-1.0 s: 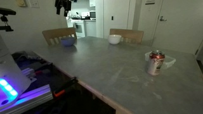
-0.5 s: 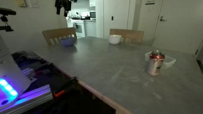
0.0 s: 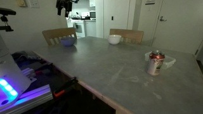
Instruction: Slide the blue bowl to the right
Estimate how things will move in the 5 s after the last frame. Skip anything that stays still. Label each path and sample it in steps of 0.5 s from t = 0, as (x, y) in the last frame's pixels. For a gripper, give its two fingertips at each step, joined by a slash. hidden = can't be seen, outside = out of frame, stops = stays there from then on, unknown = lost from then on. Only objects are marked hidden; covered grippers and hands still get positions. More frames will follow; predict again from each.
blue bowl: (68, 41) (68, 41) (68, 41) (68, 41) (68, 41) (68, 41) (69, 41) (70, 41) (74, 42) (79, 43) (83, 45)
black robot gripper: (66, 17)/(59, 15) (67, 23)/(61, 21) (68, 28)/(63, 27) (71, 36)/(67, 35) (72, 41)/(69, 39) (72, 42)/(70, 40) (72, 42)/(71, 41) (73, 41)/(72, 40) (77, 42)/(76, 41) (81, 43)/(81, 42) (83, 45)/(84, 44)

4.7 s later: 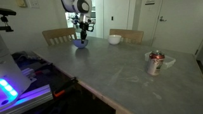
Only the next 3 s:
blue bowl: (80, 43) (84, 45) (88, 47) (92, 48) (94, 48) (96, 48) (97, 47)
black robot gripper: (82, 43)/(82, 42) (84, 46)/(84, 45) (85, 49)/(86, 47) (87, 51)/(87, 50) (88, 51)/(89, 49) (89, 51)/(91, 48) (90, 51)/(93, 48)

